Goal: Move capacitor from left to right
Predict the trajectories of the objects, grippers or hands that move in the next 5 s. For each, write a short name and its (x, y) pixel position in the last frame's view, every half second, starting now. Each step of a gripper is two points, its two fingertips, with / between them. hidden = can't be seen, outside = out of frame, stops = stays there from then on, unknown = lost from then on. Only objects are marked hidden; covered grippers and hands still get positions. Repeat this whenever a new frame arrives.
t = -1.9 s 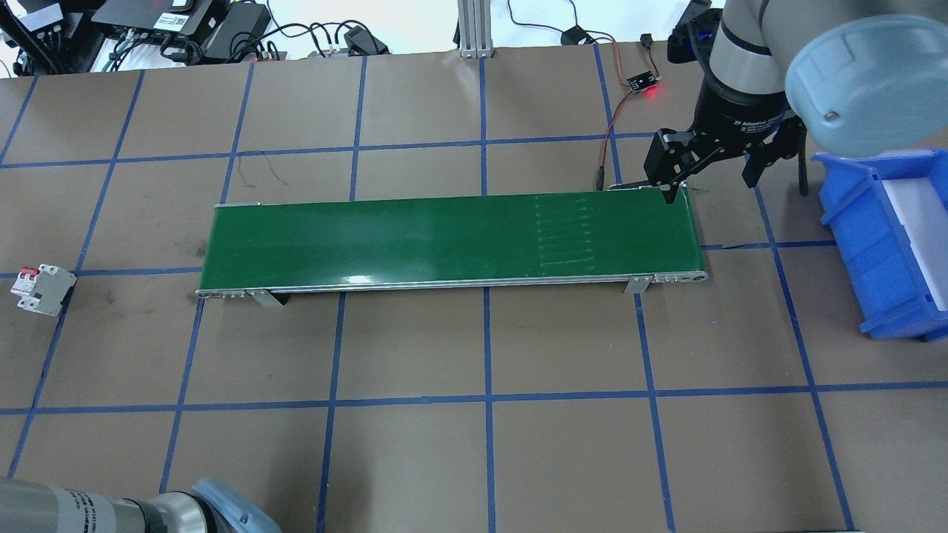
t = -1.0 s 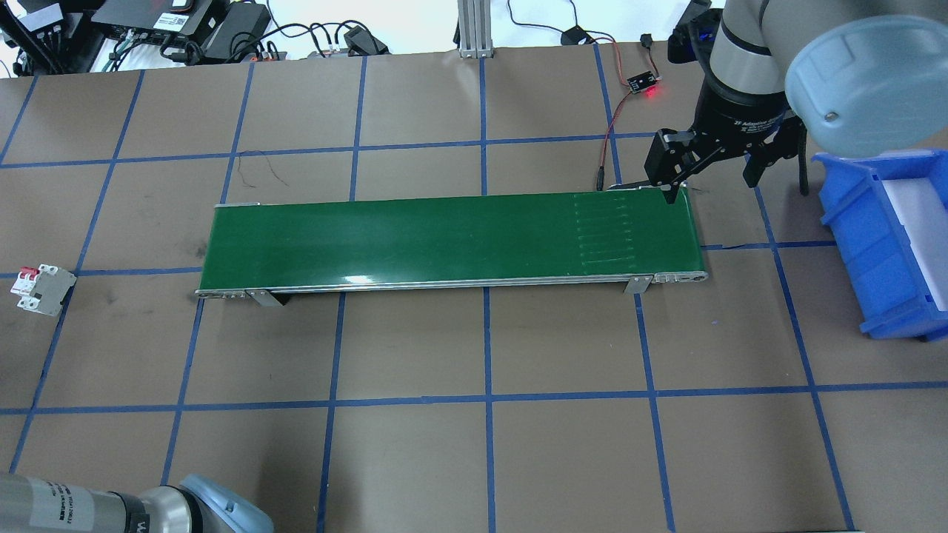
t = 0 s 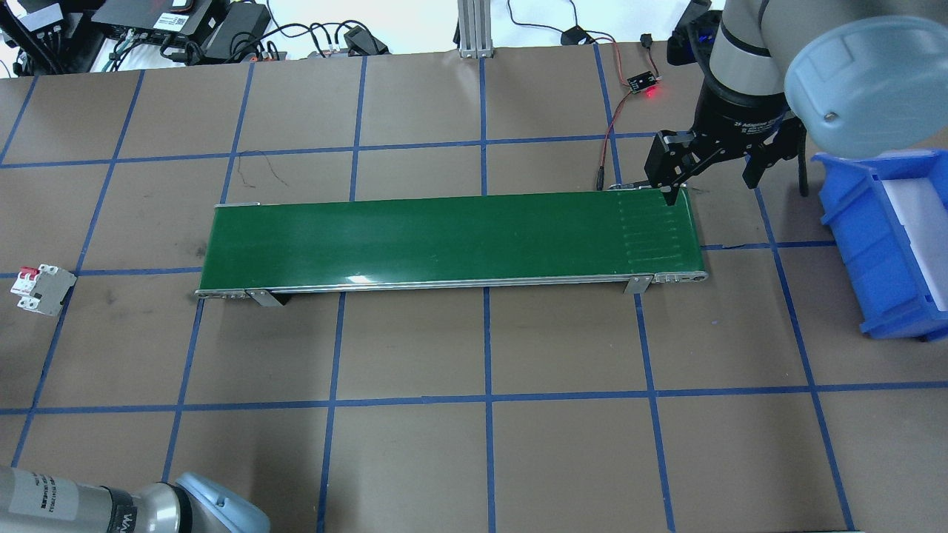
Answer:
robot's right gripper: (670, 199)/(745, 184) (669, 195)/(743, 180) (656, 189)/(727, 176) (633, 194)/(700, 186) (612, 196)/(677, 193) stops

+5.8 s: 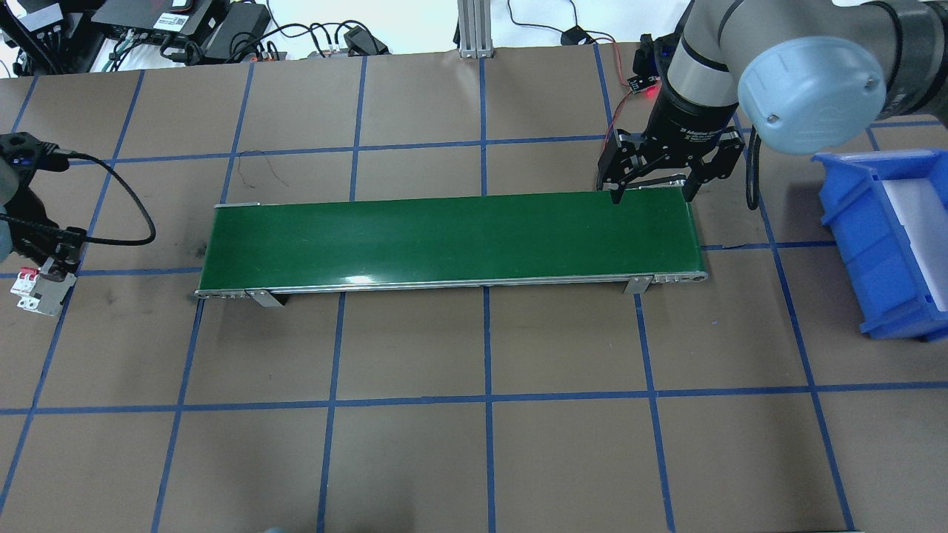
black cylindrical capacitor: (53, 266) (148, 241) (232, 234) (267, 241) (278, 245) (289, 248) (304, 250) (327, 248) (351, 247) (374, 247) (398, 246)
robot's left gripper: (44, 266)/(68, 269) (139, 238)/(161, 243) (225, 232)/(246, 234) (259, 245)/(279, 242) (268, 256)/(288, 252) (251, 251)/(288, 247) (222, 203)/(281, 198) (191, 148)/(256, 143) (177, 137)/(244, 133) (154, 145)/(224, 144) (160, 153)/(229, 152)
robot's right gripper: (616, 198)/(683, 197) (616, 198)/(682, 197) (617, 199)/(683, 197) (617, 199)/(683, 197) (616, 199)/(683, 198) (616, 199)/(683, 198) (616, 199)/(682, 197) (616, 199)/(682, 197) (636, 215)/(696, 213) (635, 230)/(692, 230) (628, 224)/(683, 226)

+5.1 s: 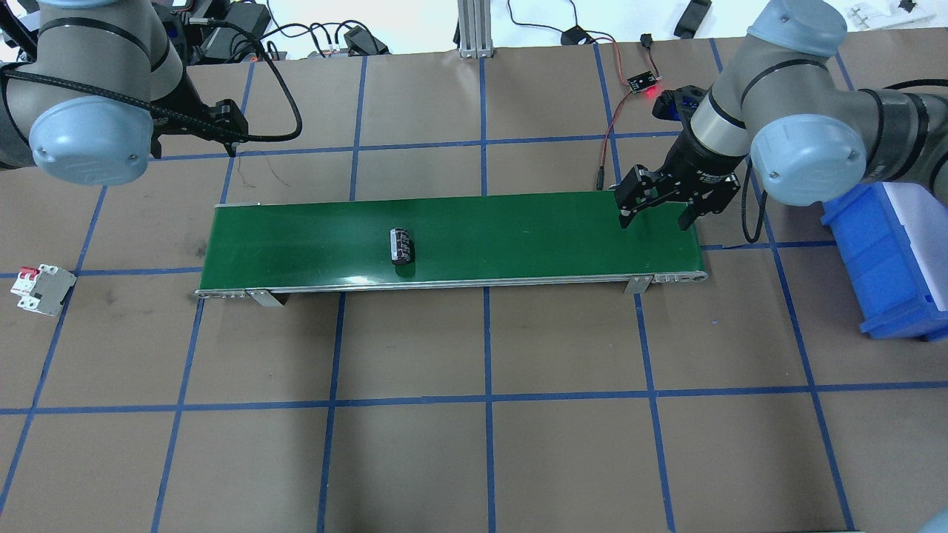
black cylindrical capacitor: (401, 246) (425, 244) (449, 244) (469, 243) (493, 242) (517, 241) (542, 240) (566, 239) (590, 238) (614, 237) (633, 237)
robot's left gripper: (161, 154)/(230, 152) (164, 156)/(232, 153) (164, 157)/(233, 154) (185, 157)/(250, 151) (201, 169)/(266, 163) (192, 213)/(263, 204) (179, 237)/(255, 227) (133, 298)/(224, 287) (129, 266)/(216, 254) (118, 241)/(202, 231) (137, 231)/(216, 224)
robot's right gripper: (624, 223)/(679, 226) (607, 225)/(658, 231) (613, 224)/(665, 230) (615, 228)/(665, 233) (617, 229)/(668, 234) (618, 229)/(668, 235) (617, 229)/(667, 236) (611, 230)/(660, 239) stops

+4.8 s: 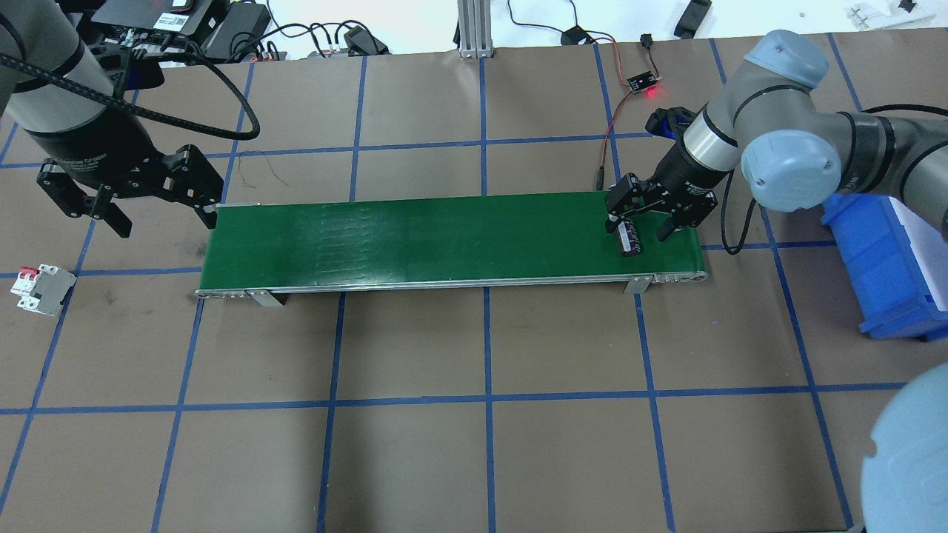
black cylindrical capacitor: (628, 237) (641, 237) (648, 239) (739, 220) (829, 201) (919, 186) (943, 206) (935, 217) (921, 229) (912, 230) (905, 228)
robot's left gripper: (132, 232)/(211, 224) (143, 233)/(221, 227) (148, 231)/(224, 227) (170, 234)/(244, 234) (203, 235)/(274, 239) (208, 227)/(277, 239) (200, 233)/(270, 246) (221, 223)/(289, 232) (219, 211)/(290, 218) stops
robot's right gripper: (609, 228)/(656, 236) (619, 237)/(652, 241) (634, 244)/(652, 245) (686, 210)/(708, 209) (805, 190)/(829, 188) (907, 190)/(933, 186) (938, 210)/outside (931, 222)/outside (911, 237)/(931, 234) (910, 237)/(930, 234) (905, 219)/(932, 214)

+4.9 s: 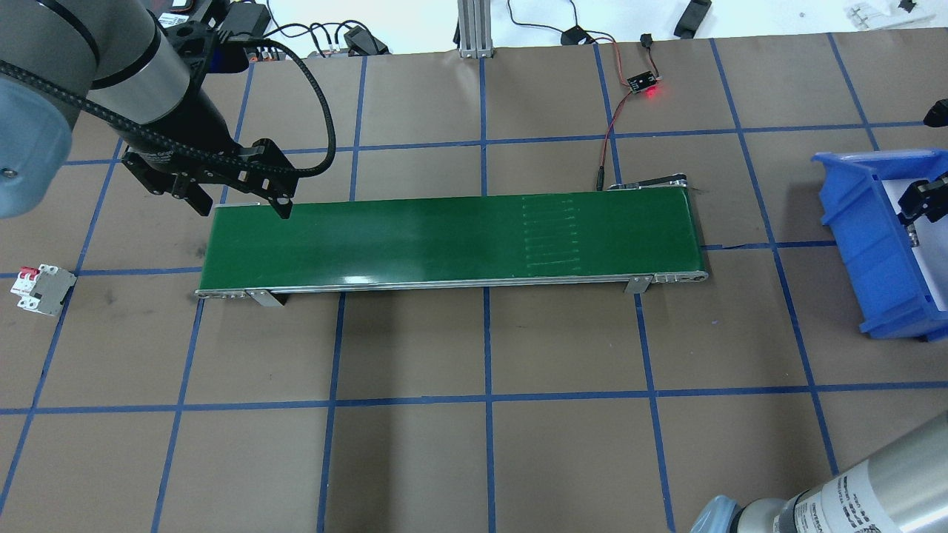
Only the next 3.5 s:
robot's right gripper: (906, 222)/(928, 218) (925, 195)/outside outside (894, 129)/outside (761, 126)/(839, 122) (668, 140)/(745, 140) (625, 156)/(701, 157) (622, 159)/(697, 160)

